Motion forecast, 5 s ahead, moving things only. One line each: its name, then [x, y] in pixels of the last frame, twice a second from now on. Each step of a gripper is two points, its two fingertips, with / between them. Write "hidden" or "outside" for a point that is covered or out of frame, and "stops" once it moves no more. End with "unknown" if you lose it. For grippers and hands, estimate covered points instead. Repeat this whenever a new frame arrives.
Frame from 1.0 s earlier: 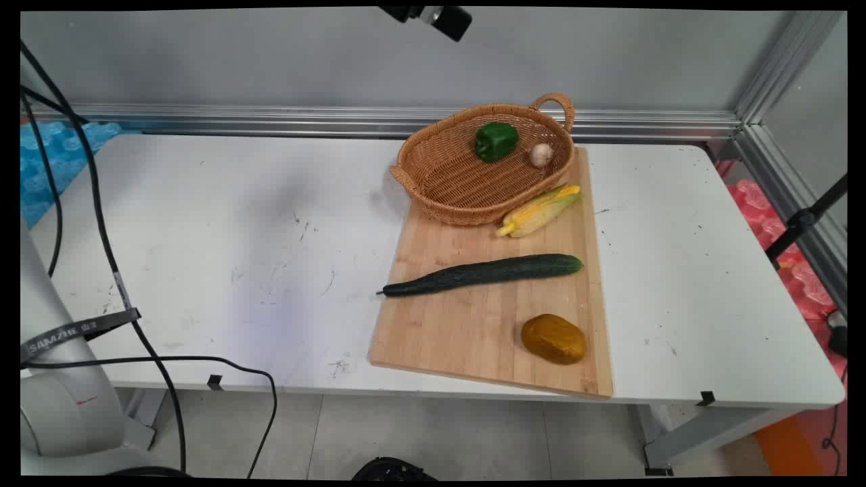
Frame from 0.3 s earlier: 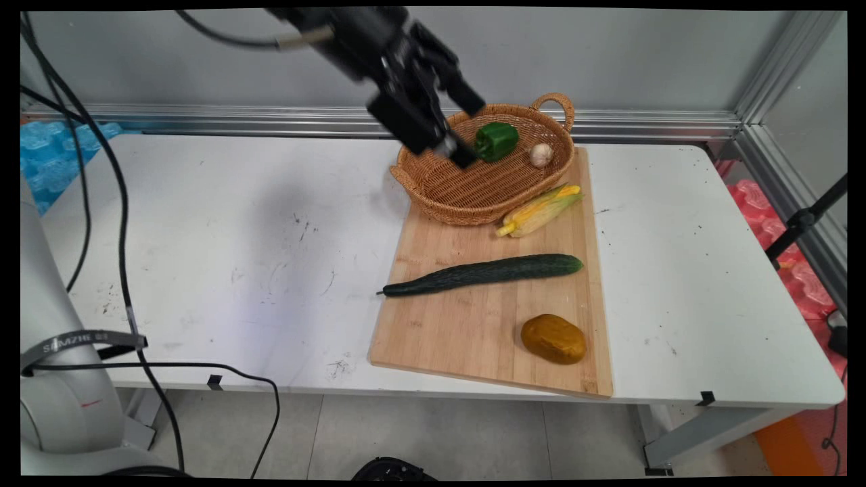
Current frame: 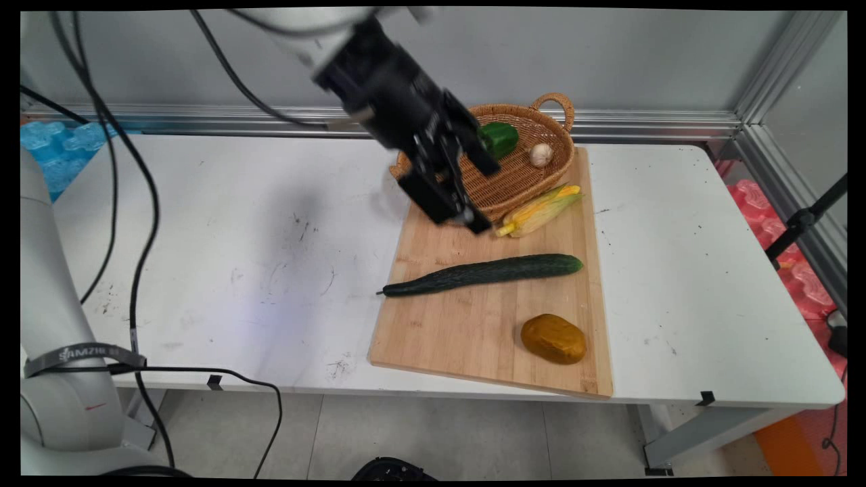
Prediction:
yellow-brown potato: [553, 338] [553, 338] [553, 338] [553, 338] [553, 338] [550, 301] [526, 208] [490, 143] [466, 129] [460, 147] [459, 163]
black robot gripper: [483, 227]/[492, 169] [502, 301]/[517, 243] [525, 338]/[540, 281] [539, 356]/[554, 300] [551, 356]/[559, 317] [546, 320]/[554, 281] [524, 226]/[529, 193] [492, 158]/[495, 131] [469, 142]/[471, 116] [462, 161]/[463, 137] [464, 178]/[463, 150]

